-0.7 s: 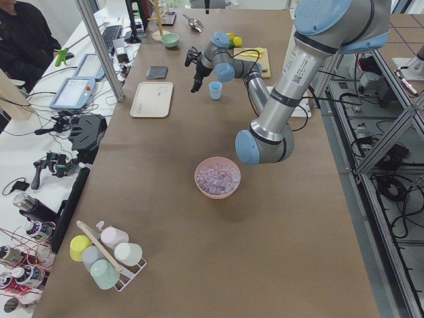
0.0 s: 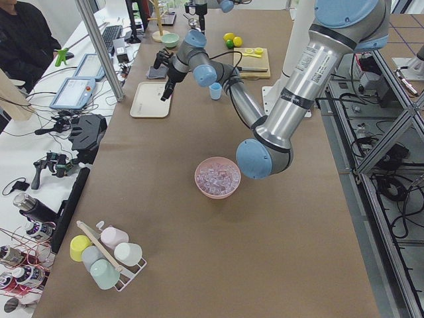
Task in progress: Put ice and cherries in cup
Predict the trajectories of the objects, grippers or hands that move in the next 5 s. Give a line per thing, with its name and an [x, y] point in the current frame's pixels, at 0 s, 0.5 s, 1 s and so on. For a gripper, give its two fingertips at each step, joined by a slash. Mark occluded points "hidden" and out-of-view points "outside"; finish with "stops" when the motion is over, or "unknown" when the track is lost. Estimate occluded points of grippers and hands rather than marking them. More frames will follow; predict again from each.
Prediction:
small red cherry: hidden hidden hidden hidden hidden hidden hidden hidden [206, 53] [217, 63] [217, 70]
robot's left gripper: [162, 103]/[166, 91] [163, 112]/[167, 99] [164, 111]/[168, 98] [165, 110]/[169, 97] [165, 111]/[169, 98] [165, 112]/[169, 99] [165, 112]/[169, 99] [166, 112]/[170, 99] [168, 113]/[172, 99] [169, 116]/[172, 103] [169, 120]/[172, 106]
robot's right gripper: [203, 39]/[201, 34] [201, 53]/[198, 47] [206, 58]/[200, 53] [208, 60]/[201, 55] [208, 61]/[201, 56] [206, 61]/[204, 60] [204, 59]/[203, 58] [200, 55]/[199, 54] [205, 52]/[204, 52] [217, 66]/[216, 66] [216, 75]/[215, 74]

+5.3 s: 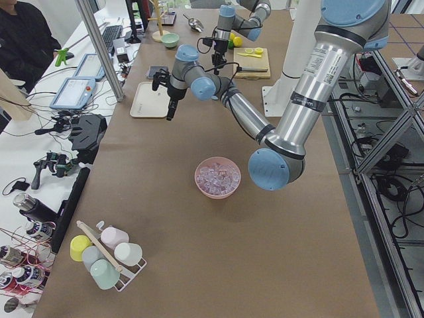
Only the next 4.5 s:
robot's left gripper: [169, 120]/[172, 107] [169, 120]/[173, 107] [170, 121]/[173, 108] [168, 134]/[174, 120] [160, 174]/[168, 157] [164, 200]/[170, 180] [175, 221]/[179, 198] [184, 232]/[187, 209] [185, 237]/[188, 213] [184, 238]/[187, 214]
robot's right gripper: [216, 77]/[215, 76] [218, 80]/[216, 79] [219, 79]/[214, 75] [207, 59]/[205, 55] [205, 39]/[204, 35] [210, 17]/[209, 12] [219, 5]/outside [222, 2]/outside stops

